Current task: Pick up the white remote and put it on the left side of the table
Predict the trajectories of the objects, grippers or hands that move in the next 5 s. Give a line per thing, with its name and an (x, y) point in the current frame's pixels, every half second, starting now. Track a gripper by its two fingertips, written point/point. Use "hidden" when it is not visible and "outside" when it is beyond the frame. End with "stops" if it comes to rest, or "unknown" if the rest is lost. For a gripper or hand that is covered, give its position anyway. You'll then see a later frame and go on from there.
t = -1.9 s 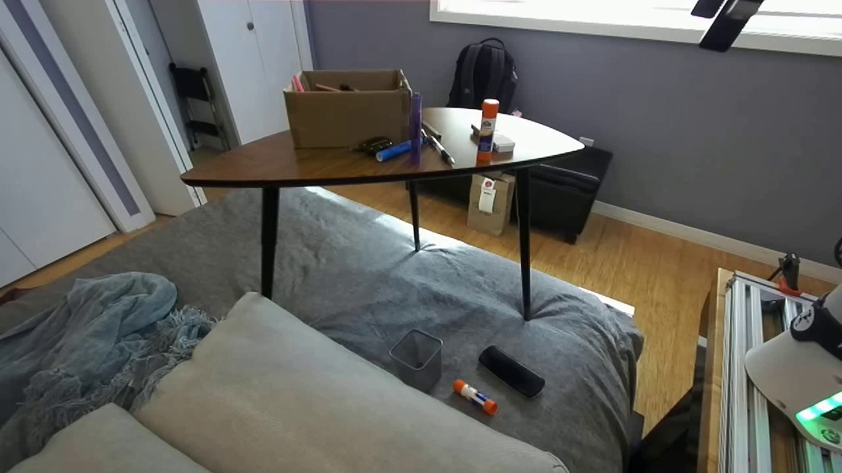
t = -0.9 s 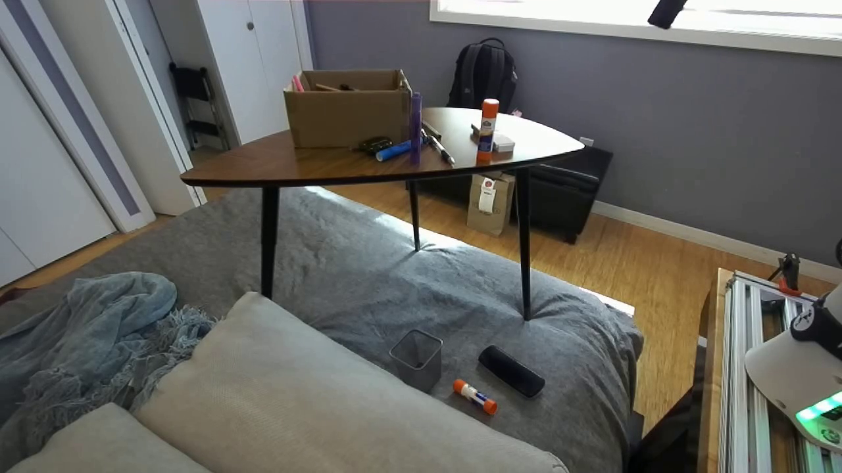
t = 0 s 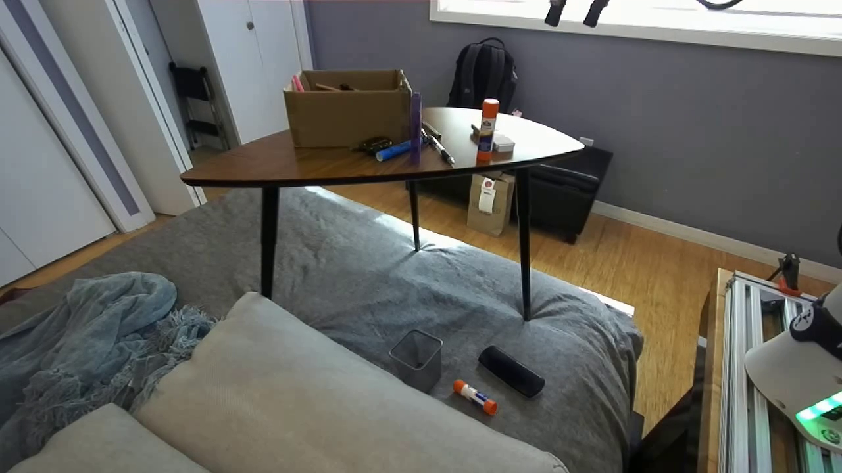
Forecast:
gripper: (587, 27)/(552, 27) (567, 76)/(527, 75) (563, 85)/(523, 84) (547, 107)/(509, 107) (533, 132)/(496, 134) (522, 135)/(486, 136) (518, 139)/(482, 140) (510, 142)/(485, 143) (503, 133)/(485, 134) (488, 78)/(470, 80) (496, 80)/(473, 82)

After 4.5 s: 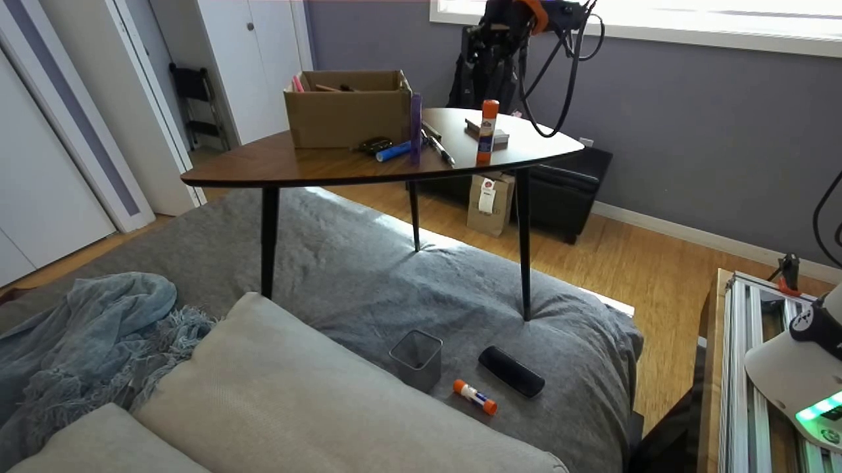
white remote: (487, 131) (487, 131) (487, 131) (487, 131) (487, 131) (487, 131) (487, 131) (488, 130) (482, 120) (470, 86) (449, 24)
gripper: (487, 75)/(469, 77) (498, 82)/(475, 84) (510, 109)/(490, 111) (516, 124)/(493, 128) (516, 125)/(488, 129) (515, 123)/(481, 125) (508, 132)/(481, 134) (502, 134)/(484, 135) (496, 126)/(479, 127) (486, 96)/(468, 97) (464, 28)/(448, 28)

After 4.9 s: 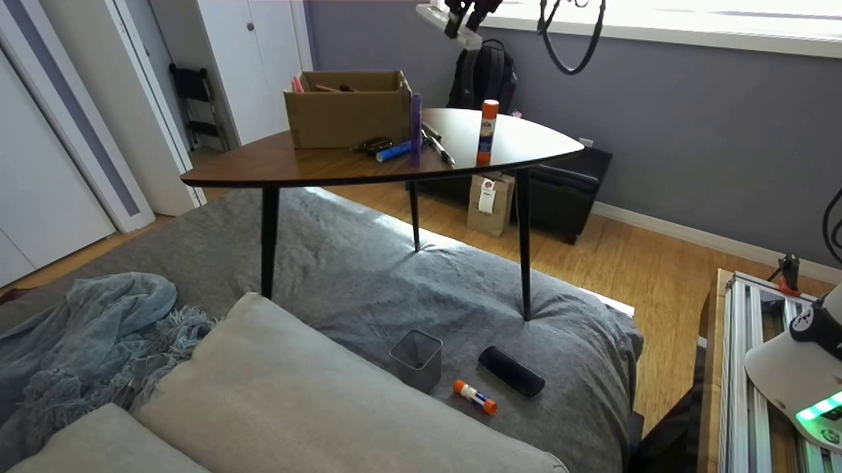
white remote: (449, 26) (449, 11) (408, 29) (364, 50) (331, 94) (311, 123) (304, 147) (307, 154) (311, 163) stops
gripper: (467, 36)/(451, 36) (460, 17)/(445, 17) (452, 19)/(438, 20) (388, 50)/(377, 54) (352, 99)/(345, 106) (331, 120)/(327, 128) (326, 148)/(323, 156) (328, 151)/(326, 160) (330, 149)/(327, 159) (325, 108)/(319, 122) (351, 37)/(338, 49)

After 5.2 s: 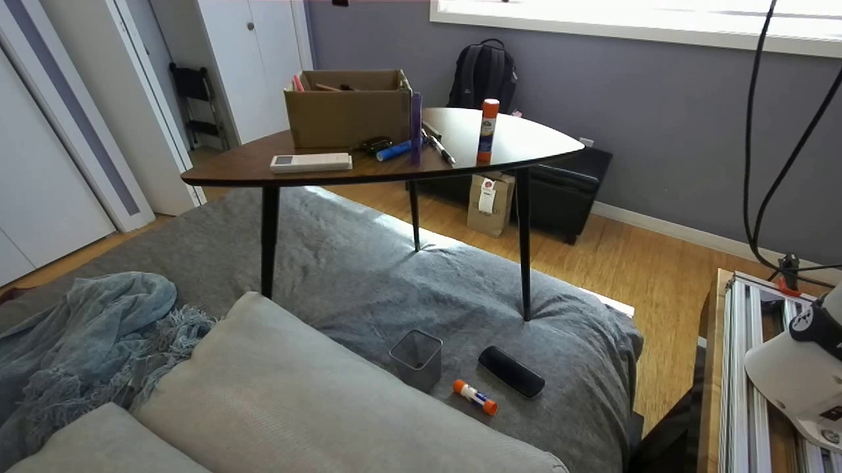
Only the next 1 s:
gripper: outside/(345, 5) outside outside

